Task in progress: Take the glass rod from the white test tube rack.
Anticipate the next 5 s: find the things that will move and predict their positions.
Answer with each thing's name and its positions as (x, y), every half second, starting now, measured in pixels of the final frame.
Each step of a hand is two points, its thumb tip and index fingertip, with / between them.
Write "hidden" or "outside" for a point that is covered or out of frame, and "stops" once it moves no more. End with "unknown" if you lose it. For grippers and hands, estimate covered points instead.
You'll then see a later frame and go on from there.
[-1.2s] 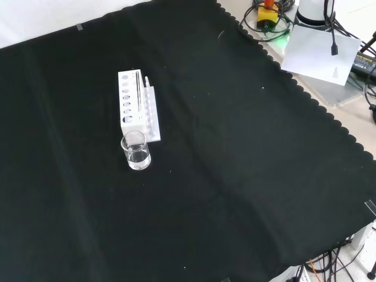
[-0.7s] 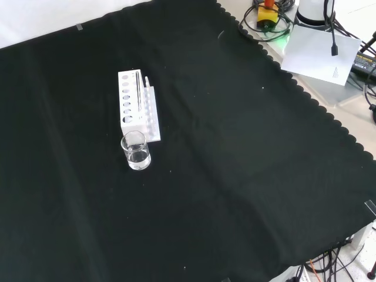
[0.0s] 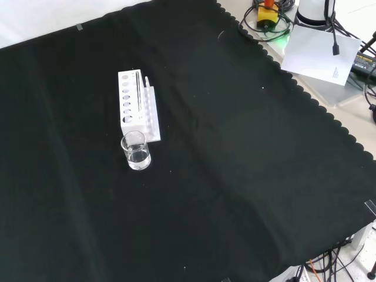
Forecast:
white robot hand: outside outside (200, 16)/(153, 8) (189, 39)/(143, 30) (179, 57)/(134, 51) (170, 64)/(127, 61) (162, 70)/(121, 70) (157, 73)/(122, 74) (152, 76)/(122, 78) (148, 79)/(123, 81) (145, 82)/(125, 85)

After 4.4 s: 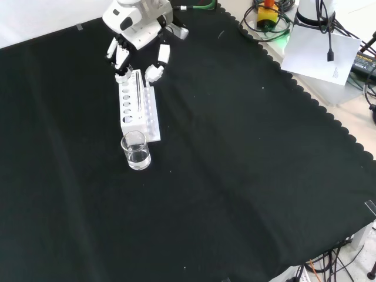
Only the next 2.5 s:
glass rod: (139, 101) (139, 101) (139, 101) (138, 101) (139, 93) (145, 73)
white robot hand: (149, 79)/(123, 80) (146, 81)/(125, 84) (143, 84)/(127, 88) (140, 84)/(131, 86) (144, 71)/(135, 73) (153, 45)/(144, 45)

